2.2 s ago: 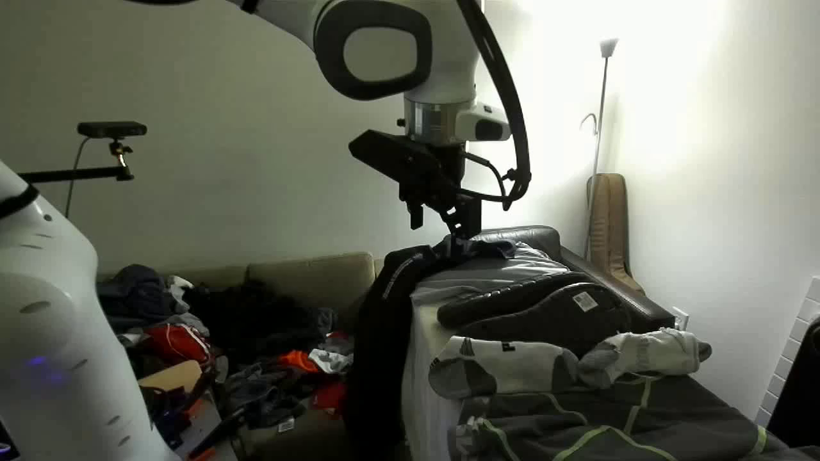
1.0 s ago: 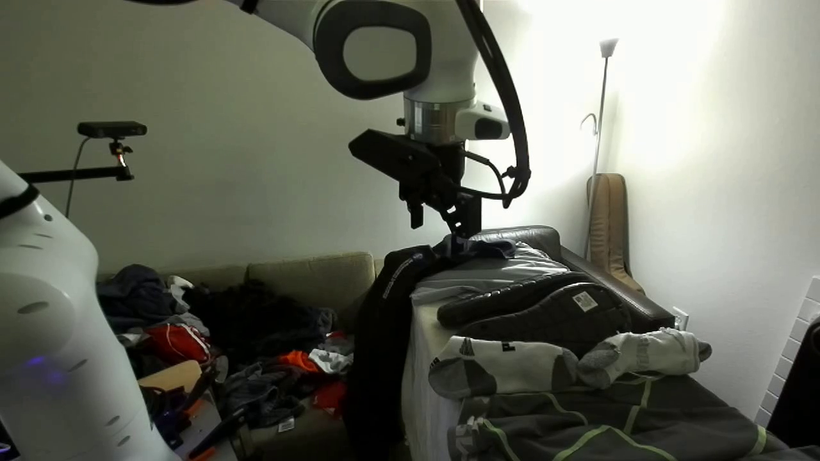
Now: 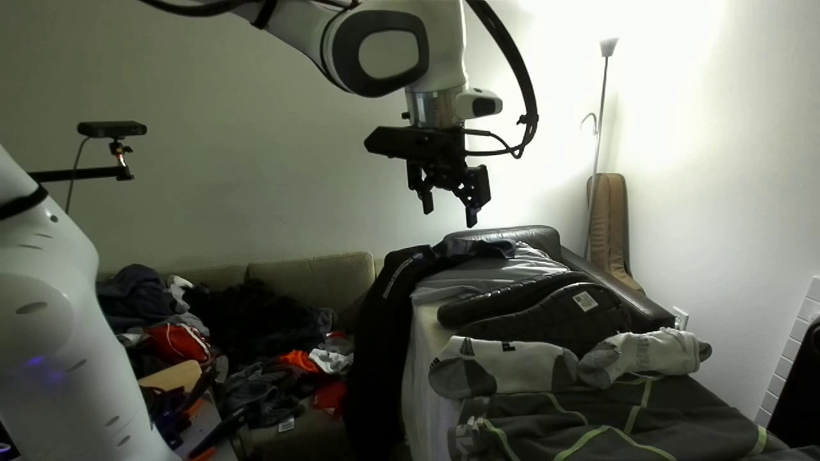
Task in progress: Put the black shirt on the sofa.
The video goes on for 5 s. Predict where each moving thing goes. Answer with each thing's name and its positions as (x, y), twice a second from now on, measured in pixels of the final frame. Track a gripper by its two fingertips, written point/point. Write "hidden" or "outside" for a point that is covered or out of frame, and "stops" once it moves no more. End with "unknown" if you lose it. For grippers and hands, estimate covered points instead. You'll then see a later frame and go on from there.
gripper: (469, 226)/(430, 214) (498, 208)/(456, 203) (491, 209)/(450, 203) (485, 215)/(444, 209) (485, 231)/(445, 228) (496, 240)/(456, 239) (504, 244)/(465, 242) (501, 246)/(463, 243) (500, 248)/(462, 245) (482, 268)/(447, 260) (477, 270)/(445, 261)

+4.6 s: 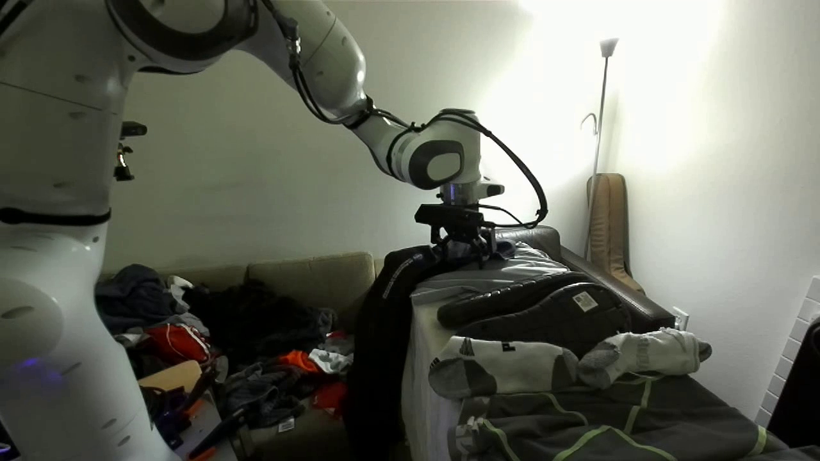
gripper: (480, 268)/(447, 260) (476, 271)/(445, 262) (476, 272)/(446, 262) (473, 261)/(443, 251) (466, 259)/(436, 250) (460, 266)/(433, 257) (448, 276)/(436, 271) (439, 273)/(436, 272) (436, 261)/(433, 261) (424, 245)/(421, 244) (404, 236)/(402, 236)

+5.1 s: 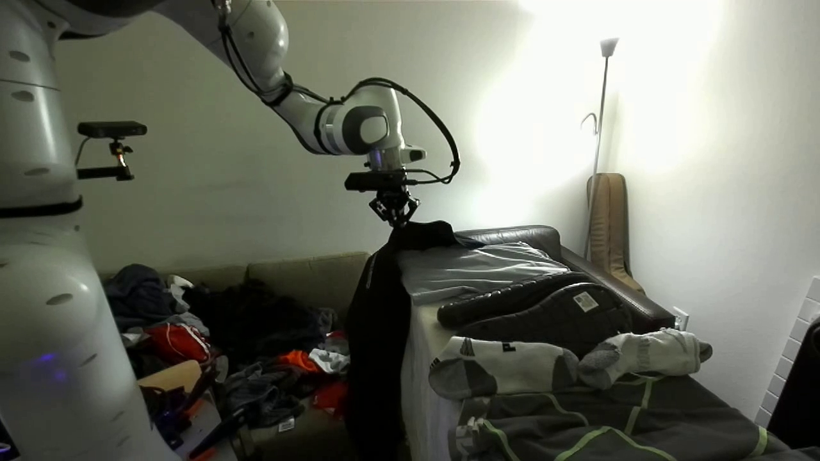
black shirt: (383, 323) (380, 326) (376, 329) (372, 332) (365, 333) (355, 333) (348, 332) (343, 333) stops
gripper: (401, 236)/(399, 236) (382, 233)/(380, 233) (368, 241)/(365, 241) (356, 245)/(353, 246) (339, 243)/(336, 244) (320, 238)/(318, 238) (314, 230)/(311, 230) (303, 223)/(300, 223) stops

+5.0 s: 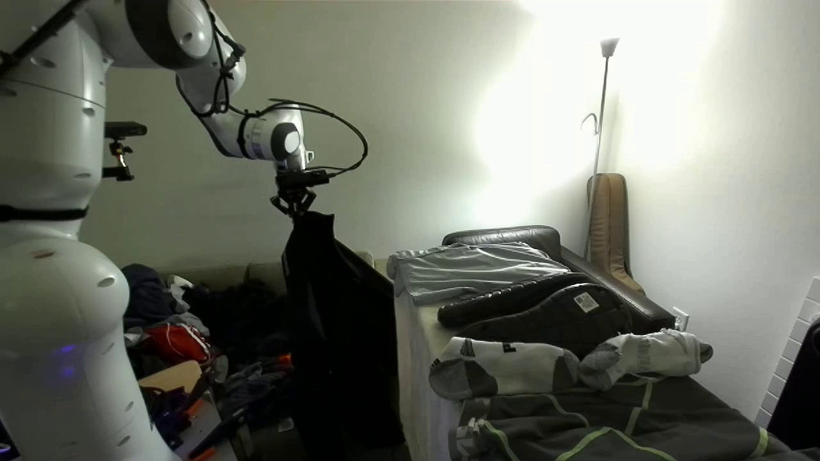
black shirt: (340, 336) (337, 331) (331, 325) (326, 320) (323, 316) (320, 312) (318, 311) (318, 315) (310, 339) stops
gripper: (298, 224)/(296, 224) (296, 216)/(293, 216) (287, 209)/(285, 210) (283, 205)/(281, 206) (282, 194)/(280, 195) (274, 191)/(272, 192) (274, 196)/(272, 197) (274, 196)/(272, 197) (291, 193)/(278, 198) (307, 185)/(285, 194) (312, 188)/(288, 197)

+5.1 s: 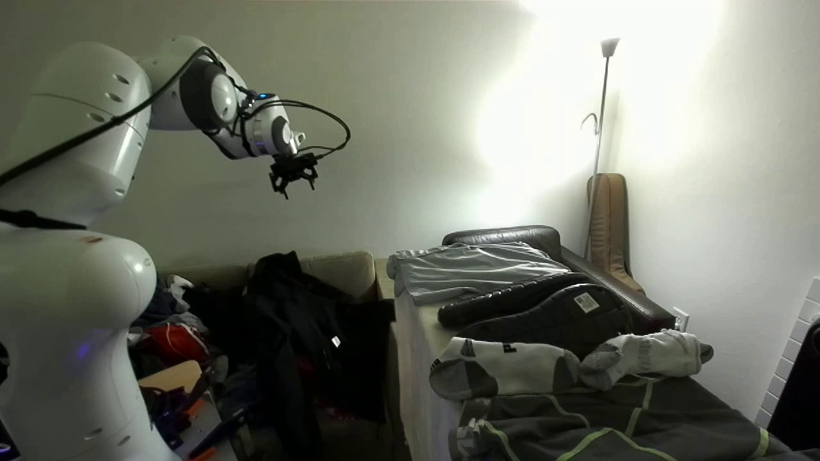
gripper: (312, 190)/(288, 198) (313, 201)/(287, 209) (310, 206)/(284, 215) (310, 205)/(284, 214) (310, 206)/(283, 214) (307, 214)/(281, 220) (304, 214)/(278, 220) (313, 213)/(288, 218) (327, 210)/(303, 214) (336, 211)/(313, 213) (352, 210)/(331, 211)

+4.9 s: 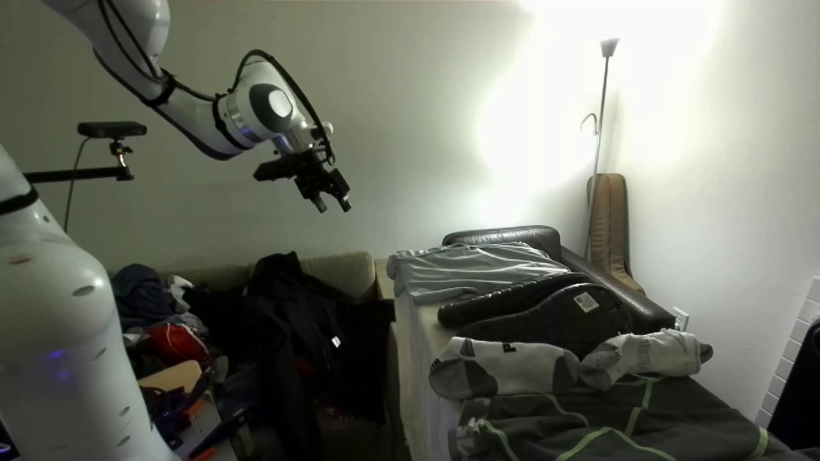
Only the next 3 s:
gripper: (347, 210)/(326, 211) (361, 211)/(342, 209) (361, 207)/(344, 202) (367, 196)/(351, 191) (374, 189)/(359, 184) (374, 178)/(359, 174) (370, 175)/(355, 171)

